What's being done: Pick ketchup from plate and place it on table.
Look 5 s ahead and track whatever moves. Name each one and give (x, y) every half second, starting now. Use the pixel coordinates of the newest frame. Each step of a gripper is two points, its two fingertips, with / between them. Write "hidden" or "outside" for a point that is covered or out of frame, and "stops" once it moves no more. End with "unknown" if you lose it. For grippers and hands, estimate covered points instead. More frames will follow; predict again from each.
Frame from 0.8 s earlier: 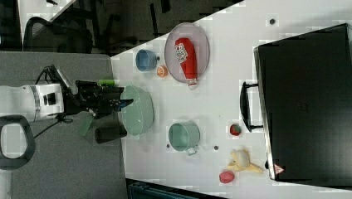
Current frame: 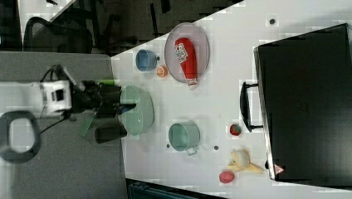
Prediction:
red ketchup bottle: (186, 60) (186, 60) (186, 60) (186, 60) (185, 59) (184, 58) (174, 56) (157, 53) (140, 51) (157, 73) (189, 107)
black robot gripper: (136, 105)/(123, 89) (162, 92)/(153, 83) (182, 77)/(175, 74) (183, 59)/(176, 58) (187, 60)/(177, 59) (192, 62)/(178, 60) (185, 61)/(169, 61) (170, 60)/(153, 60) (154, 58)/(136, 60) (170, 81)/(153, 81) (200, 115)/(184, 113)

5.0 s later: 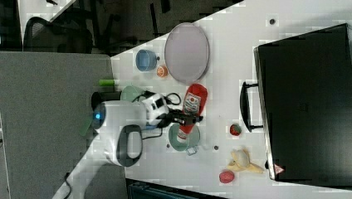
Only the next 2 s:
red ketchup bottle: (192, 110) (215, 110) (213, 110) (211, 110) (210, 110)
black robot gripper: (202, 118)/(187, 115) (214, 122)/(200, 117) (183, 126)/(172, 114) (152, 129)/(144, 111) (125, 132)/(120, 109)

